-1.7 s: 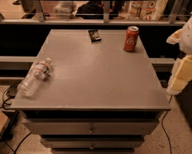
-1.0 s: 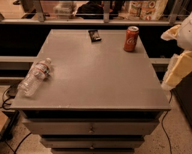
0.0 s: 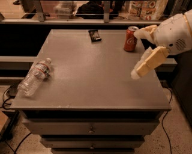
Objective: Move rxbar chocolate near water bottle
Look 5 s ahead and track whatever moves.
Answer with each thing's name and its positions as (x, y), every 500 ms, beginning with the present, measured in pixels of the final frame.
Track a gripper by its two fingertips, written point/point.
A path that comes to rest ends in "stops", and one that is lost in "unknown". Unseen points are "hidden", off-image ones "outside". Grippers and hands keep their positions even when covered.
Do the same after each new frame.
robot gripper: (133, 75)/(135, 34) (123, 72)/(127, 35) (114, 70)/(121, 37) (105, 68)/(116, 40) (96, 66)/(110, 42) (90, 55)/(108, 37) (87, 51)/(107, 35) (84, 49)/(104, 34) (79, 47)/(100, 32) (79, 45)/(99, 32) (79, 43)/(99, 32)

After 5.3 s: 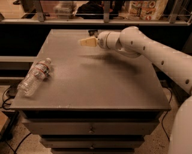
black rxbar chocolate bar: (95, 36) (95, 36) (95, 36) (95, 36) (95, 36) (94, 36) (93, 36) (91, 35) (88, 33) (79, 26) (77, 28)
robot gripper: (79, 42)/(99, 32) (79, 41)/(99, 32) (80, 40)/(99, 32) (80, 41)/(99, 33) (80, 40)/(99, 34) (83, 39)/(98, 34) (89, 38)/(96, 35) (88, 36)/(94, 34) (86, 33)/(92, 30) (79, 27)/(85, 23) (76, 29)/(83, 24)

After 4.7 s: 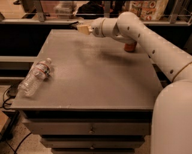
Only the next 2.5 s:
black rxbar chocolate bar: (78, 27) (76, 29) (71, 35) (66, 44) (63, 53) (61, 59)
robot gripper: (77, 27)/(84, 23) (76, 29)/(82, 25) (71, 35)/(77, 30) (66, 44)/(71, 39) (63, 53)/(69, 48) (61, 60)/(67, 55)

